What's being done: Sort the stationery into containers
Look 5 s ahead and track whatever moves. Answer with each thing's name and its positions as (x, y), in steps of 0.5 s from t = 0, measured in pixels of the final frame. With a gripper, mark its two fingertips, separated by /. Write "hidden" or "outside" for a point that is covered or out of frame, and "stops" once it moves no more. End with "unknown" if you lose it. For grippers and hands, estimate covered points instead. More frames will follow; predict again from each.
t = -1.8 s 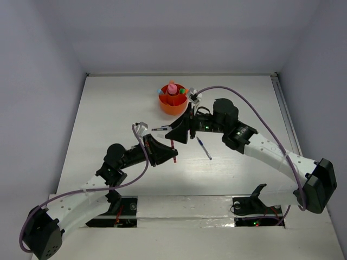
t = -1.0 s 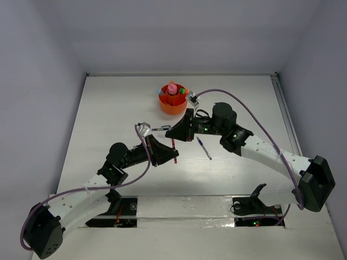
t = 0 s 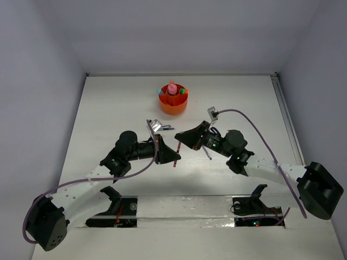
red pen: (178, 150) (177, 148) (177, 119) (181, 107) (184, 95) (184, 97) stops
robot's left gripper: (180, 154)/(180, 155) (177, 146)/(179, 148) (161, 138)/(170, 147) (153, 142)/(165, 146) (151, 140)/(165, 143) (150, 139)/(164, 142) (142, 138)/(157, 139) (129, 137)/(145, 135) stops
robot's right gripper: (174, 138)/(175, 138) (173, 134)/(174, 133) (177, 104)/(177, 104) (185, 74)/(187, 74) (186, 79)/(188, 80) (181, 81)/(189, 81) (177, 98)/(177, 98) (157, 127)/(161, 125) (150, 129)/(154, 127) (151, 132)/(154, 129) (155, 134)/(156, 131)

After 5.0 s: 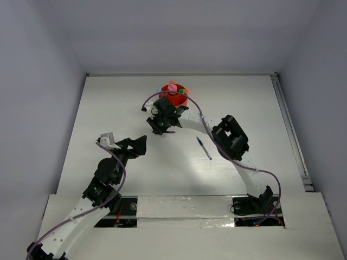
clear pen cap: (161, 135) (162, 136) (163, 136) (163, 136) (163, 136) (163, 136) (163, 136) (163, 136) (163, 136) (165, 140) (168, 141)
robot's left gripper: (129, 138)/(145, 136) (130, 138)/(146, 136) (132, 138)/(147, 137) (133, 138)/(147, 137) (139, 140)/(149, 139) (147, 133)/(156, 132) (160, 123)/(168, 125) (159, 127)/(167, 129) (161, 129)/(168, 131) (166, 132)/(168, 132) (169, 133)/(170, 134)
robot's right gripper: (155, 134)/(156, 131) (155, 136)/(161, 129) (166, 133)/(171, 132) (164, 132)/(173, 132) (164, 128)/(172, 128) (177, 126)/(183, 125) (193, 135)/(198, 134) (195, 135)/(199, 135) (195, 136)/(199, 135) (194, 136)/(198, 135) (192, 134)/(198, 133)

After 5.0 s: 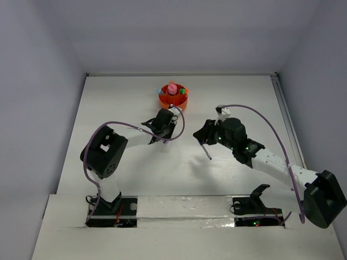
dark purple pen: (169, 133) (169, 119) (172, 125) (175, 131) (176, 135) (167, 130) (159, 126) (151, 125) (147, 127) (144, 129) (143, 129)
robot's left gripper: (169, 133)/(170, 134) (169, 117)/(171, 118) (174, 133)/(176, 133) (177, 136)/(178, 136) (178, 137)/(182, 140) (179, 139)/(180, 140) (175, 137)/(176, 137) (153, 125)/(154, 125) (149, 127)/(150, 127) stops
robot's right gripper: (192, 134)/(198, 133) (188, 135)/(197, 134) (177, 127)/(186, 125) (173, 127)/(173, 127) (172, 126)/(173, 126) (172, 124)/(172, 124) (171, 129)/(180, 125) (178, 136)/(180, 135) (161, 145)/(171, 142) (154, 143)/(163, 141) (152, 138)/(157, 136)

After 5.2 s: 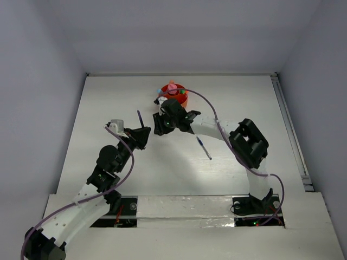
dark purple pen: (143, 129) (142, 129) (145, 130) (151, 131) (159, 133) (169, 138) stops
robot's left gripper: (148, 127)/(149, 127) (147, 127)/(149, 127) (147, 127)/(148, 127) (147, 127)/(148, 127) (164, 134)/(165, 134) (175, 141)/(176, 142) (175, 139)/(176, 140) (175, 139)/(176, 140) (175, 139)/(176, 140) (174, 139)/(175, 139) (173, 137)/(174, 138)
robot's right gripper: (154, 133)/(159, 131) (159, 137)/(165, 131) (161, 137)/(164, 134) (164, 137)/(164, 137) (174, 112)/(174, 112) (181, 112)/(181, 112) (180, 109)/(180, 109) (175, 110)/(176, 110) (175, 110)/(175, 110) (172, 112)/(173, 112) (169, 116)/(169, 116)

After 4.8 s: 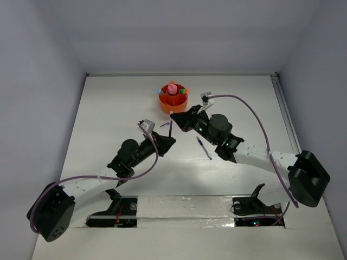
dark purple pen: (170, 136) (169, 138) (170, 140) (171, 144) (174, 136) (177, 120) (181, 104) (182, 92) (181, 95) stops
clear pen cap: (171, 116) (171, 119) (172, 122) (172, 127) (175, 120) (179, 106) (183, 92) (184, 80) hidden (184, 89) (184, 89)
robot's left gripper: (174, 138)/(175, 139) (173, 138)/(174, 138) (174, 142)/(175, 142) (175, 146)/(176, 147) (176, 152)/(177, 152) (169, 135)/(176, 140) (160, 136)/(173, 143) (151, 134)/(166, 139) (150, 134)/(166, 139) (148, 135)/(164, 139) (153, 138)/(168, 143)
robot's right gripper: (171, 114)/(172, 113) (169, 117)/(169, 117) (169, 123)/(169, 123) (172, 127)/(172, 127) (173, 133)/(173, 133) (179, 127)/(179, 127) (184, 91)/(184, 91) (185, 76)/(186, 76) (180, 81)/(185, 80) (193, 88)/(193, 88) (200, 135)/(210, 135)

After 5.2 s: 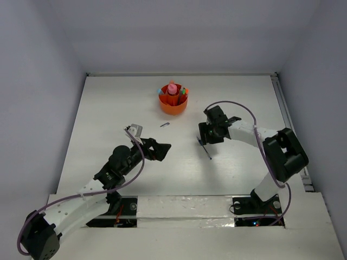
blue pen: (204, 148) (203, 147) (185, 136) (174, 137) (164, 138) (155, 138) (145, 138) (144, 140) stops
robot's left gripper: (155, 140)/(170, 144) (159, 147)/(171, 150) (163, 150)/(172, 152) (168, 147)/(176, 150) (171, 144)/(174, 145) (167, 144)/(168, 145) (151, 138)/(152, 138) (149, 140)/(150, 140) stops
robot's right gripper: (200, 144)/(210, 143) (200, 143)/(200, 143) (184, 130)/(184, 130) (170, 130)/(170, 130) (165, 133)/(165, 133) (162, 135)/(169, 133) (165, 126)/(171, 125) (160, 127)/(171, 127) (160, 122)/(168, 123) (162, 122)/(166, 121) (163, 122)/(166, 121)

